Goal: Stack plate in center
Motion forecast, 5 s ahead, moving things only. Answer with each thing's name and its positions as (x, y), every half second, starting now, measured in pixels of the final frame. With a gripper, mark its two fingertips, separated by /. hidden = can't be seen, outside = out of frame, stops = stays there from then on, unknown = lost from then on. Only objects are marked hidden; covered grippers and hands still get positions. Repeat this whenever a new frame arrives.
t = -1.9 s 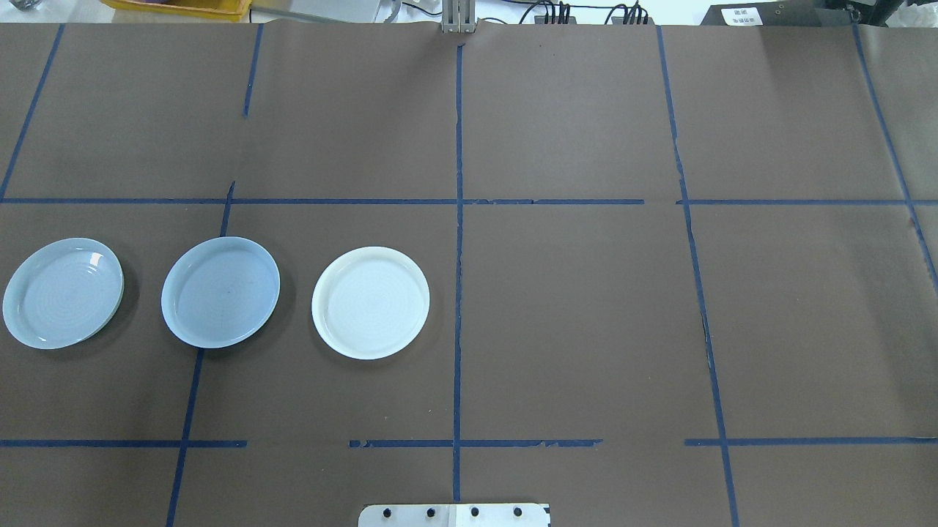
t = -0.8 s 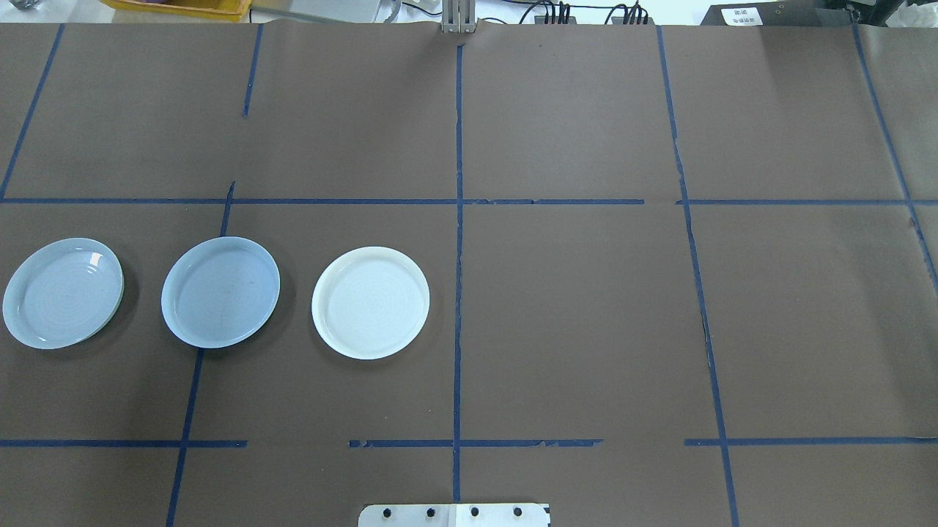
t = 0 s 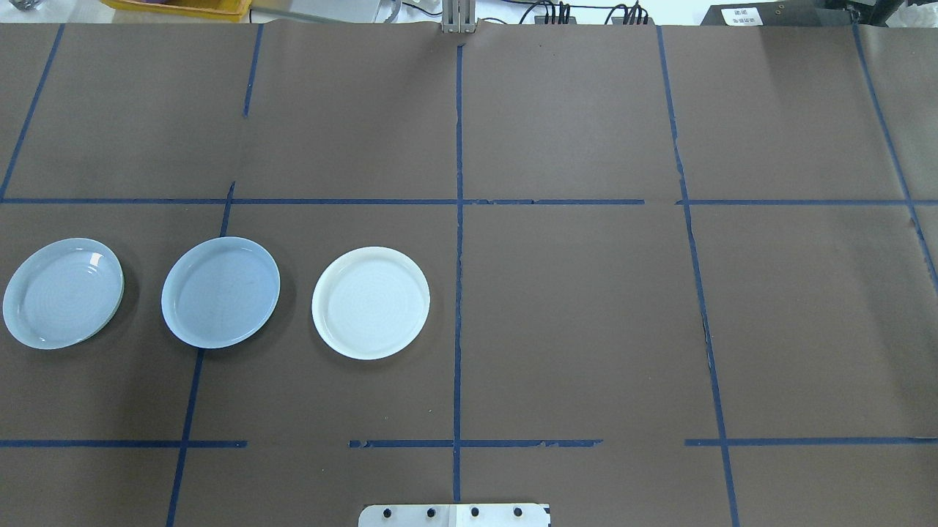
light blue plate: (63, 293) (63, 293) (63, 293) (63, 293) (63, 293) (68, 293) (74, 293) (58, 283) (38, 269) (73, 251) (160, 264)
black robot gripper: outside (4, 246)/(0, 261) (24, 262)/(0, 278) (41, 275)/(2, 290) (41, 280)/(3, 294) (32, 282)/(16, 290) (31, 286)/(21, 292) outside outside (20, 259)/(14, 263) (110, 276)/(103, 279)

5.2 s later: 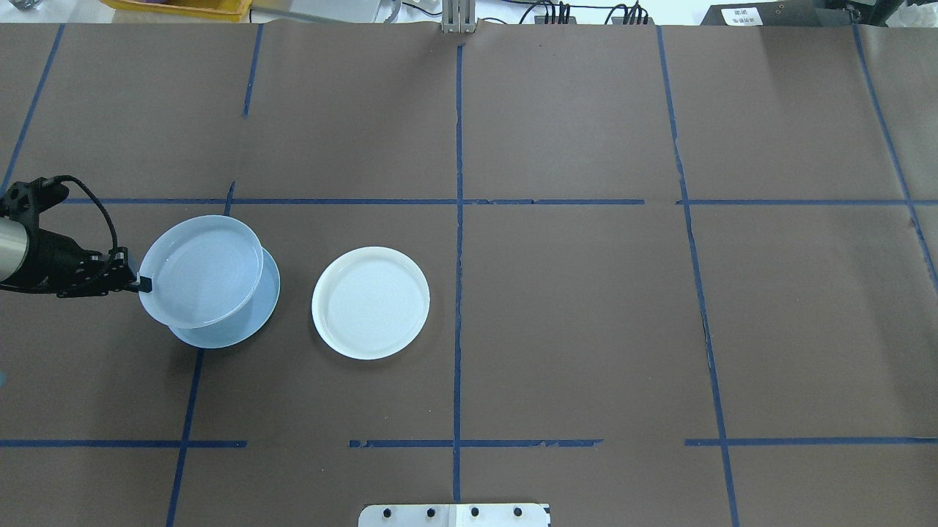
light blue plate: (201, 271) (219, 291) stops
white plate: (371, 302) (371, 302) (371, 302) (371, 302) (371, 302) (371, 302) (371, 302) (375, 297) (364, 282) (328, 272) (277, 272)
black robot gripper: (152, 284)/(145, 287) (172, 281)/(147, 294) (205, 275)/(157, 295) (308, 275)/(252, 295) (336, 286)/(281, 306) (341, 300)/(299, 314) (332, 311)/(316, 316) (328, 309)/(321, 312) (310, 292)/(304, 295) (271, 280)/(264, 283) (220, 276)/(213, 279)

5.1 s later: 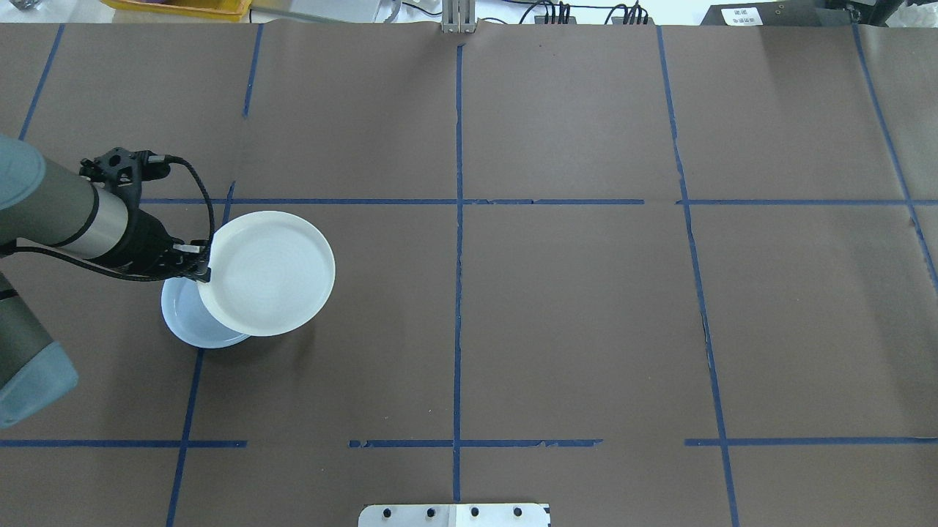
white plate: (267, 272) (204, 279) (216, 288) stops
black robot gripper: (210, 275)/(202, 278) (148, 278)/(141, 281) (155, 272)/(149, 276) (139, 248)/(135, 252) (68, 213)/(64, 218) outside outside outside outside outside outside

